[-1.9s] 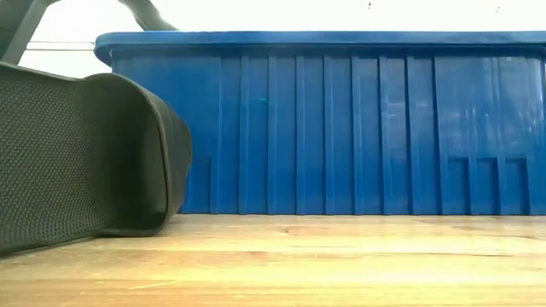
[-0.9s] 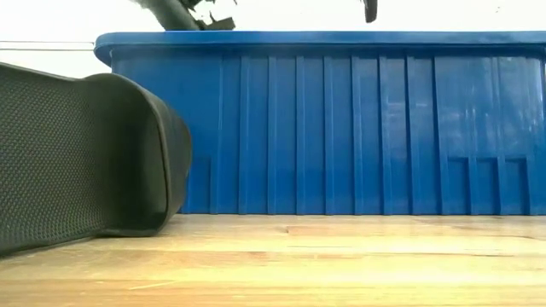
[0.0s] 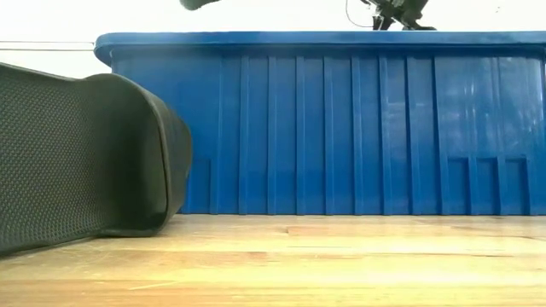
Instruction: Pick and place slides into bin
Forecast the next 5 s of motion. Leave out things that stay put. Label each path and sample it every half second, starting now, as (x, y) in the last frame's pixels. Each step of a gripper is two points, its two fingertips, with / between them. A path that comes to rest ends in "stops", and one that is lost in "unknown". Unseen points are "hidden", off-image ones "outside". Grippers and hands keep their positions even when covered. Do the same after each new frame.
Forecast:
left gripper: outside outside outside outside outside outside outside outside (116, 67)/(158, 85) (142, 143)/(181, 119) (136, 169)/(168, 153)
right gripper: (383, 47)/(436, 30) (368, 53)/(414, 48) (371, 61)/(407, 58) (374, 65)/(404, 63) (377, 69)/(401, 69) (381, 76)/(402, 76) (385, 82)/(404, 82) stops

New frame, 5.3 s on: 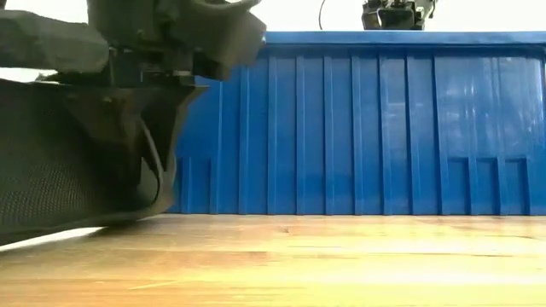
black slide sandal: (73, 157) hidden hidden hidden (236, 5) hidden hidden hidden hidden hidden hidden
left gripper: (133, 184)/(160, 173) outside outside outside outside (226, 85)/(241, 82) (223, 114)/(239, 110) (226, 110)/(242, 103) (233, 87)/(247, 76) (240, 65)/(251, 48) (244, 41)/(258, 12)
right gripper: (386, 85)/(405, 85) (386, 85)/(405, 85) (386, 85)/(405, 85) (386, 85)/(405, 85) (386, 85)/(405, 85) (384, 83)/(402, 83) (378, 77)/(397, 77) (376, 74)/(395, 74) (376, 72)/(395, 72) (375, 71)/(394, 71) (360, 50)/(371, 44)

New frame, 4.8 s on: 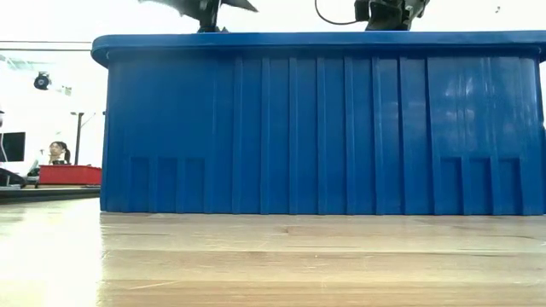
left gripper: (244, 41)/(258, 12) outside outside outside outside (129, 62)/(134, 7) (128, 78)/(130, 36) (130, 89)/(133, 42) (129, 84)/(131, 36) stops
right gripper: (375, 70)/(394, 70) (336, 21)/(337, 6) outside outside outside (432, 5)/(445, 50) (435, 26)/(446, 69) stops

